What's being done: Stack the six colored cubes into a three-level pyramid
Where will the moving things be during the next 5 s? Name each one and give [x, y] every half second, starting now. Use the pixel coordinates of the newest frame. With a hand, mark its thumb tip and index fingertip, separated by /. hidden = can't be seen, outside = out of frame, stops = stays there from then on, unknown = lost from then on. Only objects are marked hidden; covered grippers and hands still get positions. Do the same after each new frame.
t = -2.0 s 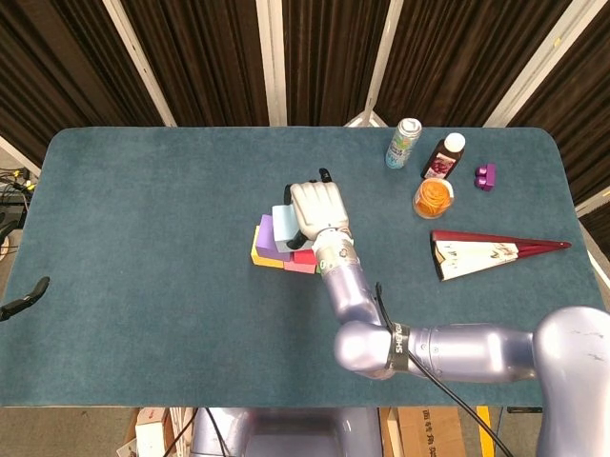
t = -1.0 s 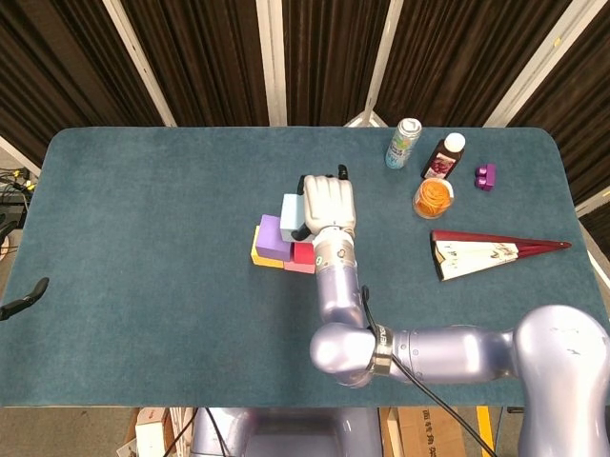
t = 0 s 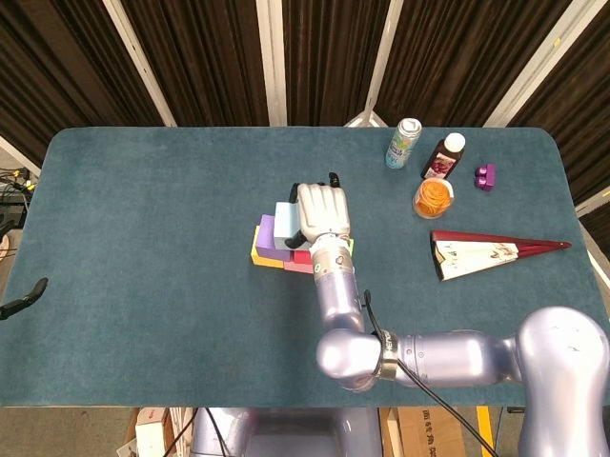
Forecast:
left hand: [46, 279]/[12, 222] [46, 279]/[12, 221] [45, 278]/[11, 221] [44, 278]/[10, 221] [44, 278]/[10, 221] [43, 278]/[9, 220] [42, 277]/[7, 220] [42, 277]/[7, 220] [46, 279]/[14, 221] [57, 282]/[30, 224] [80, 281]/[63, 222]
right hand: [287, 243]/[293, 200] [287, 243]/[293, 201] [286, 244]/[292, 202] [287, 244]/[292, 203] [289, 244]/[293, 202] [289, 245]/[293, 203] [289, 247]/[291, 201] [290, 248]/[292, 186] [326, 237]/[334, 164] [389, 233]/[408, 157] [435, 255]/[459, 181]

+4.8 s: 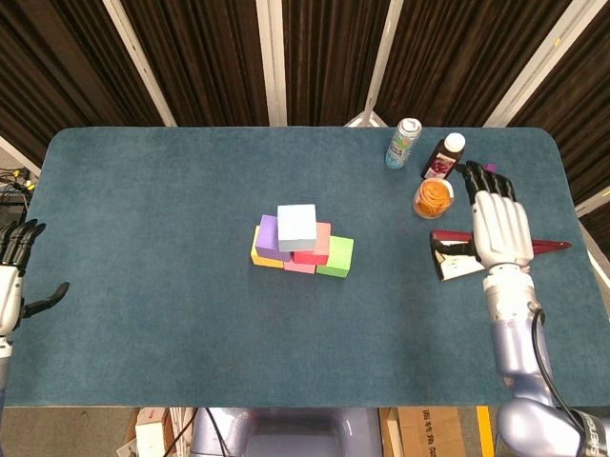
left hand: [68, 284]/[45, 225] [99, 277]/[91, 218] [137, 287]/[140, 228] [174, 293]/[182, 236] [204, 290]/[214, 234] [219, 285]/[229, 231] [225, 288]/[235, 233] [231, 291]/[243, 238] [238, 294]/[251, 241] [241, 296]/[254, 244] [245, 298]/[258, 245]
right hand: [432, 243]/[457, 166] [440, 274]/[460, 203] [483, 318]/[511, 252] [502, 339]/[532, 276] [504, 342]/[535, 280] [507, 340]/[539, 279] [507, 340]/[540, 279] [508, 340]/[544, 279] [510, 341]/[547, 279] stops

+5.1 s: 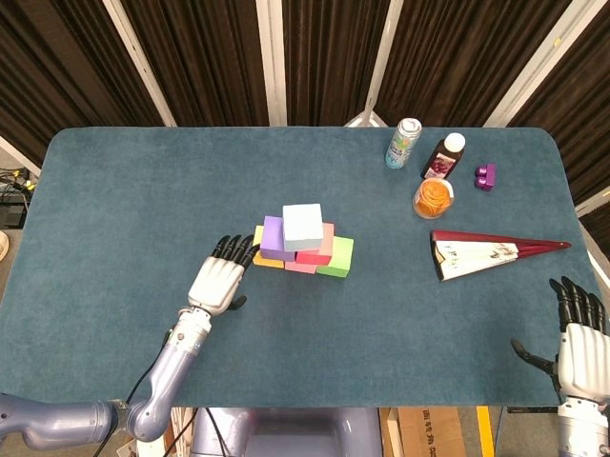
left hand: [246, 298]/[259, 246] [240, 293]/[254, 244] [204, 282]/[209, 226] [141, 284]/[132, 225] [94, 295]/[71, 236] [77, 296]/[48, 239] [72, 293]/[40, 236] [71, 291]/[38, 234] stops
right hand: [513, 341]/[550, 280] [512, 342]/[548, 281] [469, 352]/[487, 288] [415, 349]/[418, 286] [379, 336]/[379, 276] [365, 326]/[365, 268] [357, 323]/[360, 266] [350, 321]/[353, 265] [347, 319]/[350, 263] stops

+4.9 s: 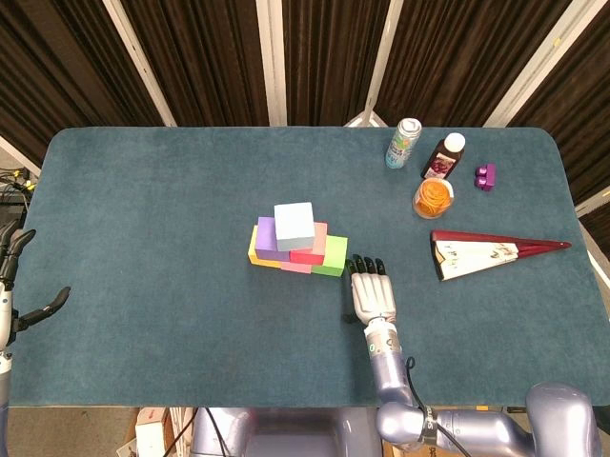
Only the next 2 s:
left hand: [69, 288]/[35, 231] [68, 287]/[34, 230] [75, 292]/[49, 236] [76, 309]/[55, 252] [65, 322]/[43, 265]
right hand: [343, 316]/[347, 260] [356, 313]/[358, 256] [418, 303]/[435, 244] [483, 317]/[502, 257] [511, 338]/[524, 277]

